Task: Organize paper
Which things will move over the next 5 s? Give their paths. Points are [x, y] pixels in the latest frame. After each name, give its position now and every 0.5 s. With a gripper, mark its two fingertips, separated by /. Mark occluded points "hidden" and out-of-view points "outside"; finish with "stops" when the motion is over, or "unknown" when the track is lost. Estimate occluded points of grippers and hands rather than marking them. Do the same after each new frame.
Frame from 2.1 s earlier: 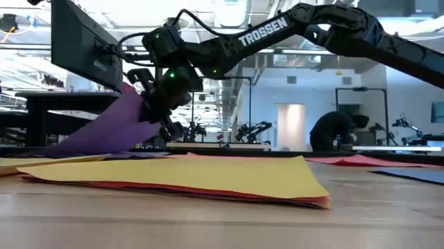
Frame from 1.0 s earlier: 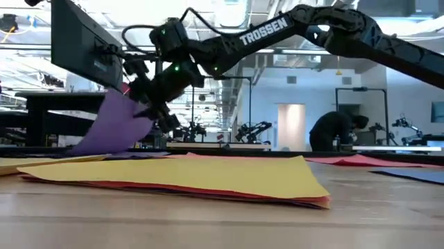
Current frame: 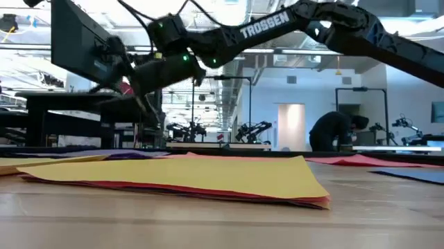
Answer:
left gripper: outside outside outside outside outside [114, 54]/[117, 53] [142, 93]/[145, 92] [164, 138]/[169, 137] [164, 154]/[169, 153] [162, 154]/[166, 153] [155, 143]/[160, 142]
right gripper: [89, 92]/[97, 104] [94, 115]/[101, 123] [100, 138]/[105, 143] [100, 148]/[104, 151] [144, 65]/[147, 68] [203, 62]/[206, 64] [211, 58]/[215, 60] [216, 44]/[219, 46] [223, 44]/[227, 46] [226, 46]/[230, 48] [229, 48]/[232, 50]

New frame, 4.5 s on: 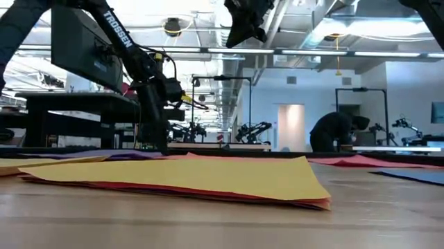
left gripper: [162, 154]/[166, 153] [155, 143]/[160, 142] [149, 132]/[153, 131] [142, 121]/[146, 120] [67, 124]/[71, 123] [36, 151]/[42, 151] [44, 157]/[50, 157] [49, 157]/[55, 157] [51, 155]/[56, 155] [77, 132]/[82, 132] [132, 95]/[136, 94]
right gripper: [226, 46]/[230, 48] [229, 48]/[232, 50] [231, 49]/[235, 51] [234, 50]/[237, 53] [233, 50]/[237, 52] [230, 48]/[233, 49] [228, 46]/[232, 48] [228, 46]/[232, 48] [230, 47]/[234, 49] [241, 50]/[245, 52] [258, 65]/[262, 66]

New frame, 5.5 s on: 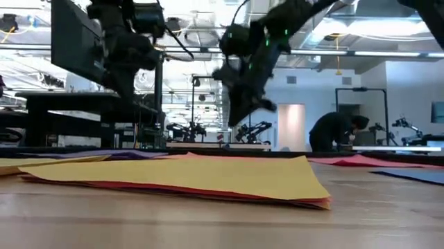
yellow paper sheet: [198, 175] [198, 175] [198, 175] [198, 175] [198, 175] [198, 176] [198, 176] [190, 177] [168, 178] [157, 178] [167, 179]
red paper sheet: [198, 179] [198, 179] [198, 179] [198, 179] [198, 179] [198, 179] [198, 179] [193, 180] [180, 180] [174, 181] [182, 183]
blue paper sheet: hidden hidden hidden hidden hidden hidden hidden [204, 180] [203, 180] [203, 180] [215, 182]
orange paper sheet: [204, 182] [204, 182] [204, 182] [204, 182] [204, 182] [204, 182] [204, 182] [204, 182] [204, 182] [204, 182] [217, 184]
left gripper: [128, 101]/[132, 100] [122, 93]/[126, 91] [120, 93]/[124, 92] [119, 94]/[123, 93] [133, 81]/[137, 80] [158, 109]/[163, 108] [183, 137]/[188, 136] [195, 149]/[199, 148] [201, 148]/[205, 146] [206, 163]/[211, 161] [217, 168]/[222, 166]
right gripper: [228, 125]/[232, 127] [233, 159]/[237, 160] [243, 160]/[248, 161] [244, 160]/[248, 161] [256, 110]/[260, 111] [274, 131]/[284, 136] [292, 151]/[307, 160] [287, 155]/[304, 165] [274, 154]/[290, 168] [268, 153]/[283, 168] [259, 147]/[280, 155]

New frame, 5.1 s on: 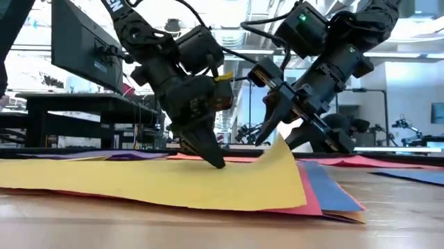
yellow paper sheet: [170, 180] [189, 177] [189, 138] [136, 117] [24, 45] [10, 45] [20, 100] [17, 102] [19, 118] [43, 156] [43, 159]
left gripper: [219, 169]/[224, 167] [210, 152]/[214, 151] [170, 31]/[174, 30] outside outside outside outside outside outside outside outside
right gripper: [257, 145]/[280, 152] [259, 144]/[264, 142] [240, 76]/[244, 75] outside outside outside [29, 81]/[29, 84] [23, 87]/[24, 93] [24, 97]/[34, 112] [53, 142]/[71, 158] [65, 93]/[85, 108]

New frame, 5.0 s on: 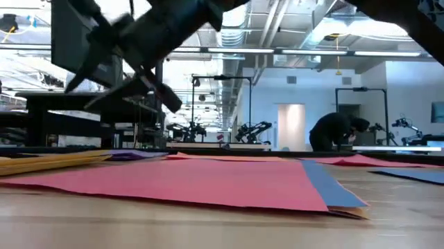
red paper sheet: [189, 183] [189, 183] [189, 183] [189, 183] [189, 183] [189, 183] [189, 183] [191, 183] [212, 185] [225, 179] [225, 177]
blue paper sheet: [221, 182] [221, 182] [221, 182] [221, 182] [221, 182] [221, 182] [221, 182] [224, 182] [244, 185] [255, 180] [255, 178]
orange paper sheet: [223, 183] [223, 183] [223, 183] [223, 183] [223, 183] [223, 183] [223, 183] [226, 183] [246, 187] [250, 190] [250, 190]
left gripper: outside outside outside outside outside [105, 66]/[110, 64] [128, 105]/[133, 102] [149, 146]/[155, 143] [166, 175]/[173, 172] stops
right gripper: [65, 93]/[85, 108] [58, 137]/[62, 139] [61, 153]/[66, 156] [67, 142]/[72, 146] [182, 14]/[186, 15] [282, 69]/[289, 69] [291, 123]/[299, 123] [300, 167]/[308, 167] [282, 165]/[295, 160] [280, 114]/[295, 108] [283, 101]/[297, 100]

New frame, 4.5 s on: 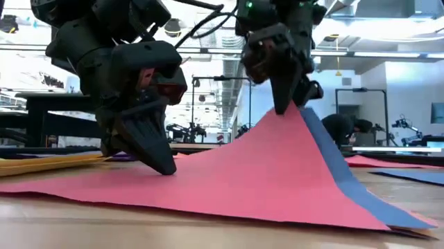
red paper sheet: [225, 179] [225, 177] [217, 184] [212, 189] [215, 189] [215, 188] [212, 189] [211, 191] [203, 193] [180, 195] [177, 199]
blue paper sheet: [255, 180] [255, 178] [248, 184] [244, 189] [246, 189] [246, 189] [243, 192] [243, 192] [232, 193] [205, 197] [201, 200]
orange paper sheet: [250, 190] [250, 190] [250, 190] [250, 190] [252, 190] [252, 191] [250, 193] [250, 194] [245, 194] [228, 197] [226, 201]
left gripper: [167, 175]/[175, 172] [167, 175]/[175, 172] [167, 175]/[175, 172] [168, 175]/[175, 172] [169, 175]/[177, 172] [169, 175]/[177, 172] [169, 175]/[177, 172] [169, 175]/[177, 172] [178, 169]/[185, 166] [194, 159]/[199, 155] [200, 161]/[206, 158]
right gripper: [280, 114]/[295, 108] [283, 101]/[297, 100] [302, 128]/[312, 129] [306, 158]/[315, 159] [299, 163]/[310, 164] [288, 150]/[300, 148] [294, 118]/[305, 124] [316, 144]/[327, 148] [318, 168]/[330, 170] [305, 166]/[320, 171] [289, 166]/[308, 169]

